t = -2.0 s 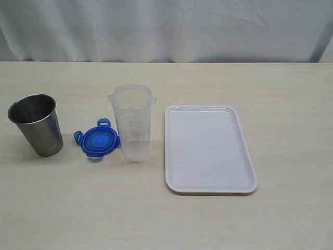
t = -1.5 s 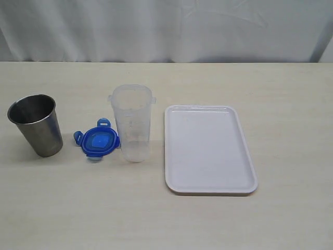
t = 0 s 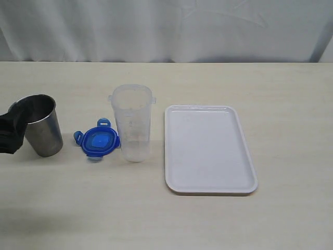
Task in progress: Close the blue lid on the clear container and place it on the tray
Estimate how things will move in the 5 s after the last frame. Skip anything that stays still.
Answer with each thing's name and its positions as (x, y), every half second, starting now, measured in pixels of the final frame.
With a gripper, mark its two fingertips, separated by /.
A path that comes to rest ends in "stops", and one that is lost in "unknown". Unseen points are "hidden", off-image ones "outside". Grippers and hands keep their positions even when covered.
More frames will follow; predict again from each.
robot's left gripper: outside/(32, 104) outside/(48, 123) (15, 123)/(58, 134) (19, 127)/(60, 137) (23, 121)/(63, 130) (24, 121)/(64, 130) (26, 120)/(66, 130) (30, 115)/(69, 125) (30, 115)/(69, 125) (33, 116)/(65, 124) (36, 117)/(67, 125)

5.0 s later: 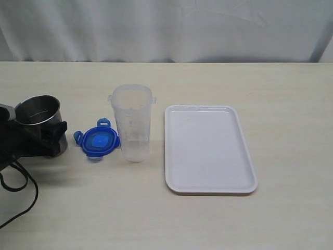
steel cup: (43, 126) (39, 116) (43, 104) (45, 84) (59, 72) (75, 67) (87, 64) (93, 62) (94, 62) (95, 61) (96, 60)
robot's left gripper: (36, 117)/(67, 125) (32, 107)/(64, 114) (37, 94)/(68, 101) (40, 74)/(70, 81) (47, 65)/(76, 73) (83, 55)/(111, 70) (82, 48)/(110, 62) (91, 49)/(119, 66) (91, 48)/(119, 68) (92, 46)/(119, 71) (93, 44)/(118, 72)

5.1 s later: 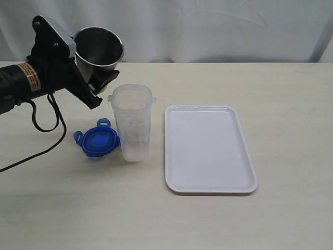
robot's left gripper: (93, 44)/(118, 73) (94, 42)/(117, 74) (93, 38)/(114, 74) (91, 35)/(112, 72) (92, 35)/(111, 72) (92, 35)/(111, 73) (93, 34)/(110, 73) (93, 34)/(110, 73) (94, 34)/(109, 73) (94, 34)/(109, 74) (89, 39)/(113, 72)

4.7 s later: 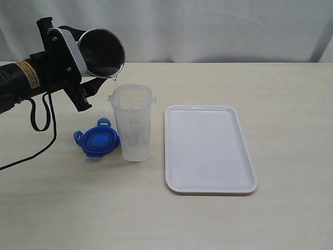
steel cup: (95, 55) (92, 57) (80, 48) (45, 51) (50, 58) (56, 65) (58, 69) (55, 69) stops
robot's left gripper: (93, 34)/(110, 73) (86, 41)/(113, 67) (71, 35)/(102, 47) (37, 42)/(66, 46) (46, 54)/(72, 58) (50, 60)/(76, 64) (51, 59)/(80, 65) (42, 66)/(72, 69) (45, 67)/(75, 72) (47, 71)/(76, 77) (48, 86)/(77, 91)

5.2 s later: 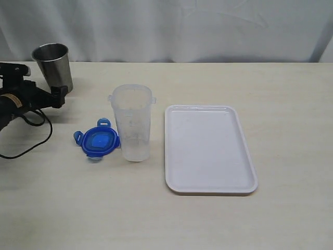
robot's left gripper: (38, 84)/(69, 88) (20, 88)/(55, 88) outside/(44, 118) (42, 129)/(83, 129) (54, 130)/(83, 131) (64, 133)/(86, 132) (70, 142)/(92, 141) (75, 139)/(90, 138) (76, 133)/(91, 133) (73, 138)/(87, 138) (75, 135)/(89, 136)

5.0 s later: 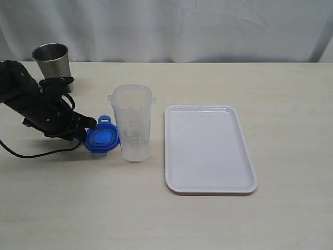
blue lid: (102, 137) (101, 139) (101, 141) (94, 137) (84, 78) (116, 51) (133, 32) (126, 22) (119, 12) (114, 13) (112, 31)
robot's left gripper: (75, 135)/(89, 136) (78, 132)/(89, 132) (83, 132)/(88, 132) (78, 121)/(81, 121) (74, 58)/(77, 59) (119, 16)/(121, 21) (137, 15)/(137, 20) outside/(122, 2) (143, 14)/(143, 19) (96, 19)/(98, 24) (102, 11)/(105, 15)

